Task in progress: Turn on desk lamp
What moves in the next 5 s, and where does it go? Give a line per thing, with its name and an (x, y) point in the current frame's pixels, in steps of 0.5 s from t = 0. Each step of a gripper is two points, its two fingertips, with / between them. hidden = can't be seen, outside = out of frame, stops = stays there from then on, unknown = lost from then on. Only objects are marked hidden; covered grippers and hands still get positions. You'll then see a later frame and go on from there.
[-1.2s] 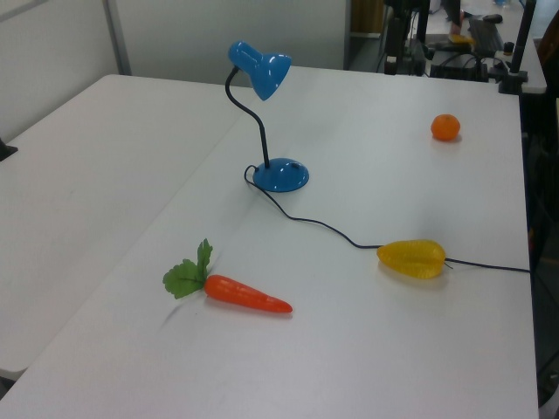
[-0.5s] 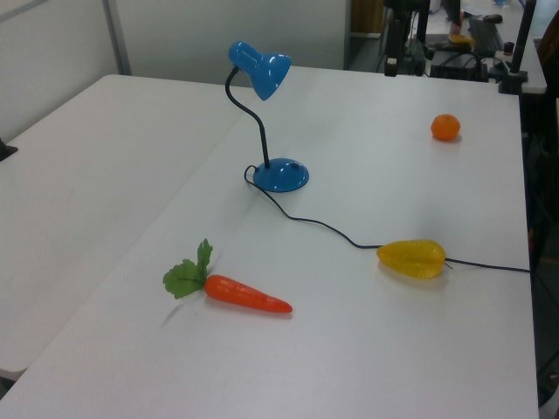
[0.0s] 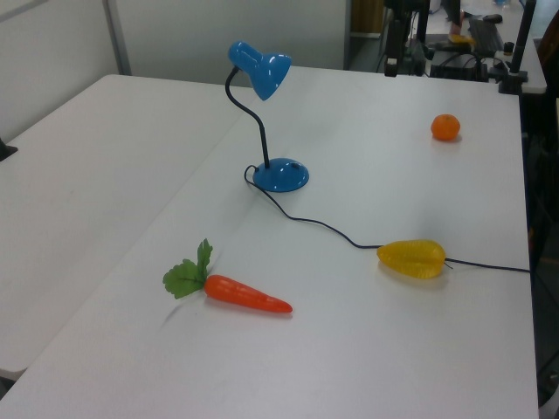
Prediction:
robot gripper: (390, 76)/(390, 73) (389, 78)/(390, 75) (386, 76)/(387, 74) (385, 76)/(386, 73) (380, 89)/(381, 87) (361, 114)/(362, 111) (338, 133)/(339, 130) (313, 145)/(314, 143) (300, 156)/(301, 153) (293, 163)/(294, 160) (291, 161)/(291, 159)

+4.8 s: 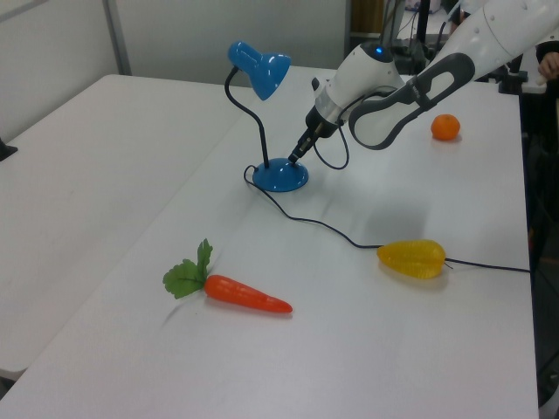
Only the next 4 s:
robot gripper: (291, 161)/(292, 159) (290, 161)/(291, 159) (290, 162)/(291, 159) (290, 162)/(291, 160) (296, 156)/(297, 154) (331, 147)/(332, 144) (375, 116)/(376, 114) (396, 81)/(397, 79) (401, 65)/(402, 63)

